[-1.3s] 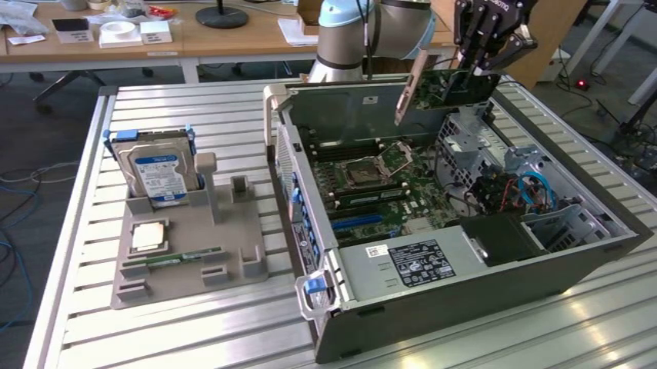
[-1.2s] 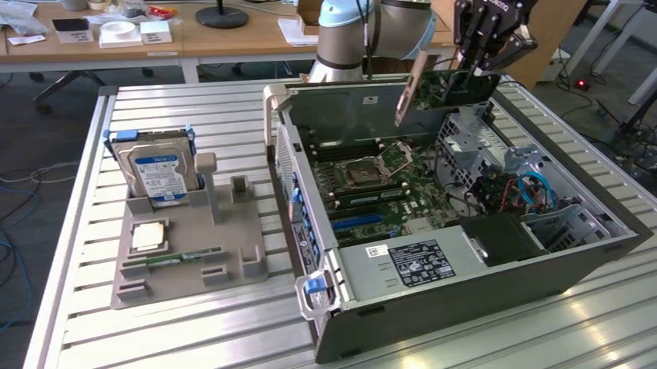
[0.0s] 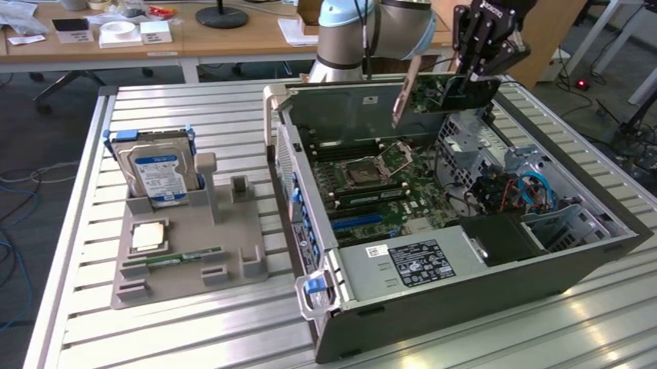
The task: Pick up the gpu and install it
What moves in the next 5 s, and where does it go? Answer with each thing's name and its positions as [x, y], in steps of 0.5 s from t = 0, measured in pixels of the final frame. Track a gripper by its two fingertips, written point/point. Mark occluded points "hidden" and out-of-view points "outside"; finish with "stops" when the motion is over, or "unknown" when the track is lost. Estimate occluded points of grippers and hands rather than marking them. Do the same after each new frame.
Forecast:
graphics card with metal bracket: [446, 92] [442, 96] [439, 100] [436, 104] [435, 105] [434, 107] [433, 109] [432, 111] [430, 114] [429, 117] [428, 121]
gripper: [458, 86]/[464, 92] [455, 89]/[461, 95] [451, 93]/[457, 100] [449, 97]/[454, 104] [447, 101]/[453, 107] [446, 103]/[451, 110] [445, 103]/[451, 110] [445, 103]/[451, 110] [443, 106]/[449, 113] [441, 109]/[446, 116] [439, 112]/[444, 118]

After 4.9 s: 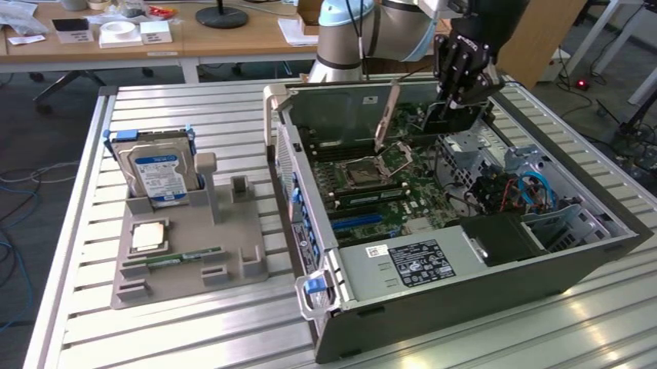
graphics card with metal bracket: [428, 120] [427, 123] [425, 126] [424, 130] [423, 133] [421, 137] [419, 141] [418, 142] [414, 146] [411, 150] [409, 152]
gripper: [440, 111]/[445, 118] [438, 114]/[444, 121] [437, 117]/[442, 124] [436, 122]/[441, 129] [434, 126]/[439, 133] [433, 129]/[438, 136] [432, 133]/[437, 140] [430, 135]/[435, 142] [428, 138]/[433, 145] [425, 141]/[430, 148] [423, 143]/[428, 150]

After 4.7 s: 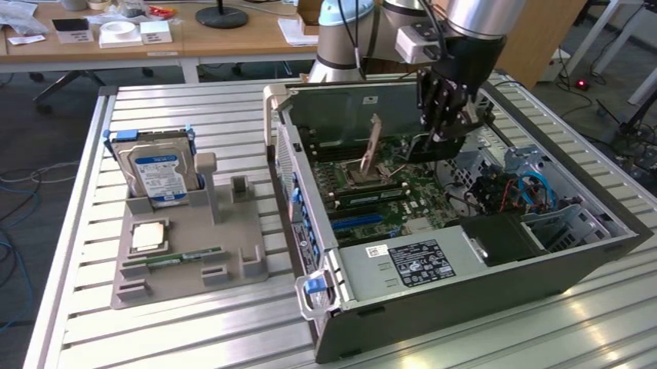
graphics card with metal bracket: [411, 151] [408, 153] [407, 156] [406, 159] [404, 161] [403, 163] [401, 165] [401, 167] [400, 169] stops
gripper: [424, 142]/[429, 149] [422, 144]/[427, 151] [420, 148]/[424, 155] [418, 150]/[423, 158] [416, 153]/[421, 160] [415, 155]/[419, 163] [414, 156]/[419, 164] [413, 158]/[418, 166] [412, 161]/[416, 168] stops

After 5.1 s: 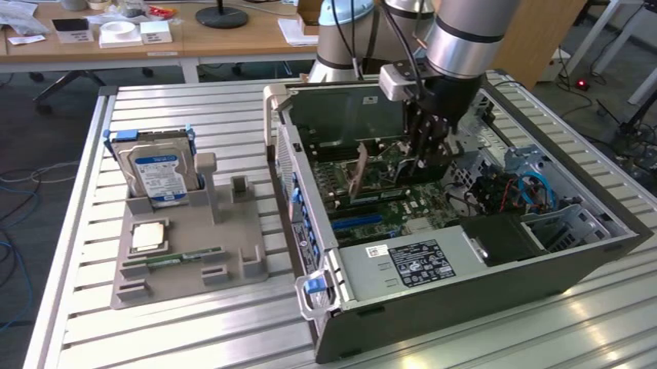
graphics card with metal bracket: [397, 173] [394, 177] [390, 178] [386, 180] [383, 181] [380, 182] [379, 183] [377, 185] [375, 187] stops
gripper: [411, 166]/[415, 173] [407, 169]/[411, 176] [403, 171]/[407, 178] [399, 172]/[403, 179] [396, 174]/[400, 181] [394, 175]/[398, 183] [392, 176]/[396, 184] [390, 177]/[394, 185] [388, 180]/[392, 187] stops

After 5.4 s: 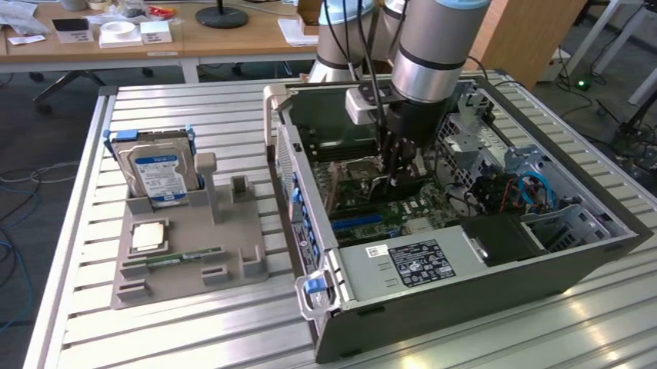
gripper: [385, 183]/[389, 190] [384, 184]/[388, 192] [383, 185]/[386, 193] [380, 187]/[384, 195] [379, 189]/[383, 196] [378, 189]/[382, 197] stops

